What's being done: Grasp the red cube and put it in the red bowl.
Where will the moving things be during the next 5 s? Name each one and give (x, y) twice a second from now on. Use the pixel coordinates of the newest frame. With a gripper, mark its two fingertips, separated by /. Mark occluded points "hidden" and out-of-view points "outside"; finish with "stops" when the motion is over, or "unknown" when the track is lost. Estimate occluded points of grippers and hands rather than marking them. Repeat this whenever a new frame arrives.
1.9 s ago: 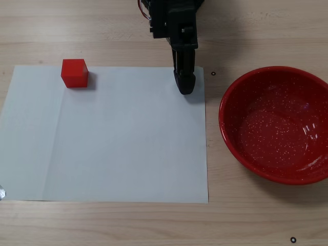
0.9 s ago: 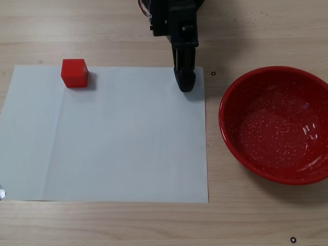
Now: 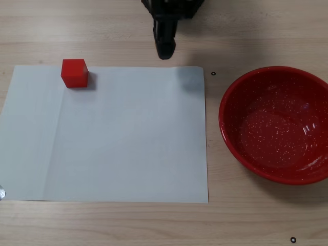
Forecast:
black robot gripper: (165, 58)/(164, 53) (144, 53)/(144, 48) (112, 52)/(114, 36) (80, 52)/(85, 25) (68, 58)/(75, 15) (72, 74)/(80, 23) (70, 86)/(77, 35) (73, 94)/(77, 44) (74, 97)/(78, 50) (75, 98)/(78, 55) (74, 95)/(78, 57)

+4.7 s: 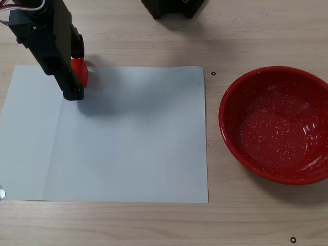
red cube: (75, 73) (75, 72) (77, 71) (82, 71) (100, 73) (182, 81) (272, 87) (304, 108) (303, 124) (298, 131) (293, 138)
black robot gripper: (75, 98)/(78, 57) (74, 92)/(78, 57) (76, 89)/(79, 57) (82, 90)/(84, 55) (104, 92)/(101, 56) (194, 97)/(172, 63) (290, 99)/(254, 76) (320, 117)/(284, 99) (312, 127)/(278, 112) (279, 108)/(255, 96) (245, 89)/(231, 81)

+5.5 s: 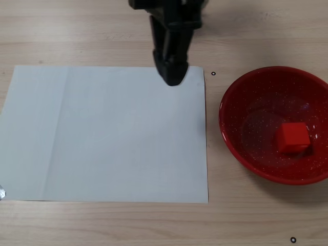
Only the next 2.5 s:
black robot gripper: (174, 84)/(166, 76) (159, 86)/(157, 79) (168, 93)/(167, 87) (176, 99)/(175, 92) (178, 95)/(176, 89) (180, 94)/(179, 89)

